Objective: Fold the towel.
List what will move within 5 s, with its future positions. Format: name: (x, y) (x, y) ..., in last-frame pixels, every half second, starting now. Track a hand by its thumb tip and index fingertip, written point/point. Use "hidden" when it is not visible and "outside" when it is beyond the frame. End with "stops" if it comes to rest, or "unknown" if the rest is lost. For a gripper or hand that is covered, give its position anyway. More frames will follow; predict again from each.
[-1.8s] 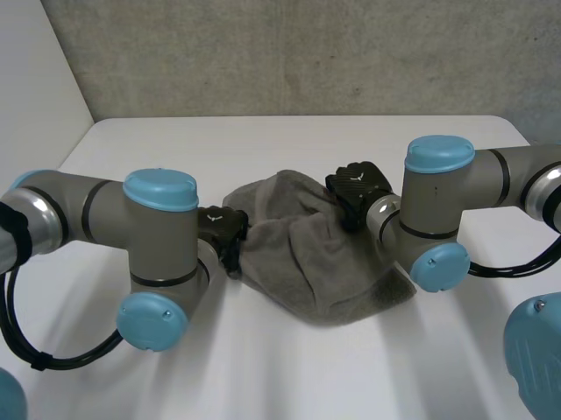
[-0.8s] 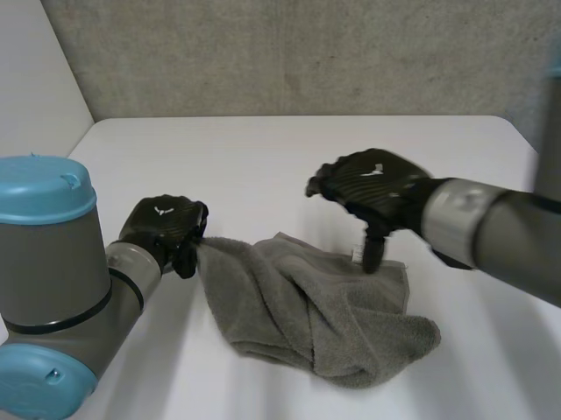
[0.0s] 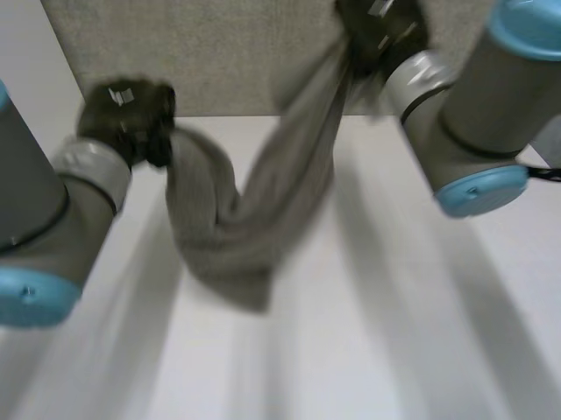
gray towel: (259, 192) (307, 238) (304, 244) (300, 249) (314, 237) (331, 221) (323, 211) (282, 223) (274, 266) (275, 264) (277, 260)
left hand: (160, 163)/(170, 127) (175, 274)/(188, 234) (178, 302)/(197, 242) (180, 330)/(205, 249) (169, 294)/(191, 225) (154, 241)/(171, 194) (146, 231)/(162, 188) (149, 279)/(171, 211) (146, 328)/(185, 234) (147, 379)/(187, 290) (152, 368)/(185, 294)
right hand: (359, 74)/(347, 39) (417, 262)/(394, 220) (396, 256)/(373, 212) (375, 250)/(352, 204) (405, 219)/(381, 179) (448, 182)/(422, 150) (455, 187)/(425, 153) (426, 256)/(389, 210) (447, 299)/(415, 260) (449, 303)/(423, 267) (449, 306)/(422, 270)

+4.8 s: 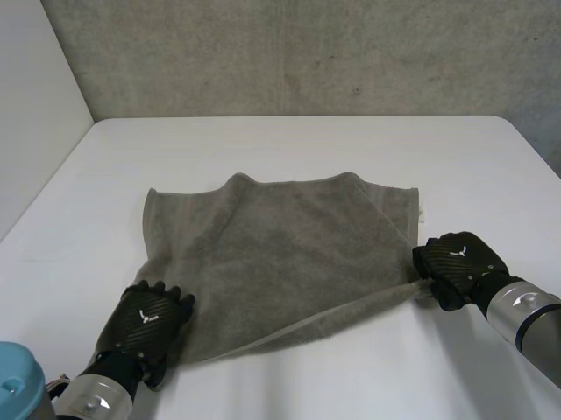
gray towel: (273, 264) (282, 254) (311, 222) (316, 218) (300, 183) (290, 171) (296, 205) (302, 239) (307, 242) (311, 245) (312, 249)
left hand: (153, 383)/(189, 302) (152, 345)/(178, 282) (110, 249)/(131, 171) (144, 193)/(165, 131) (151, 173)/(167, 115) (153, 174)/(167, 120) (157, 195)/(174, 145) (162, 215)/(181, 171) (158, 231)/(178, 173) (155, 246)/(175, 175) (155, 256)/(176, 176)
right hand: (448, 306)/(422, 270) (450, 306)/(423, 270) (486, 231)/(456, 191) (483, 176)/(454, 143) (456, 168)/(428, 135) (434, 179)/(407, 144) (430, 198)/(402, 166) (426, 216)/(397, 187) (456, 234)/(432, 203) (485, 252)/(467, 220) (454, 268)/(436, 232)

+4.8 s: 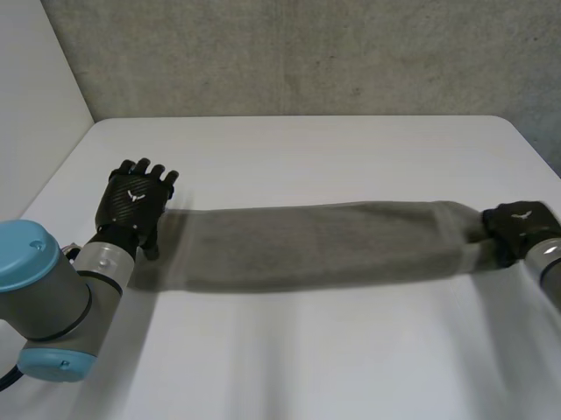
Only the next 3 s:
gray towel: (314, 247) (309, 253) (306, 258) (299, 257) (280, 256) (282, 260) (281, 260)
left hand: (153, 255)/(174, 176) (158, 256)/(180, 175) (178, 254)/(201, 169) (207, 228)/(227, 134) (194, 189)/(200, 87) (229, 236)/(242, 147) (248, 252)/(266, 169)
right hand: (503, 263)/(487, 229) (381, 276)/(359, 235) (332, 289)/(306, 245) (365, 287)/(339, 247) (262, 272)/(228, 226) (307, 281)/(276, 214) (333, 270)/(309, 196)

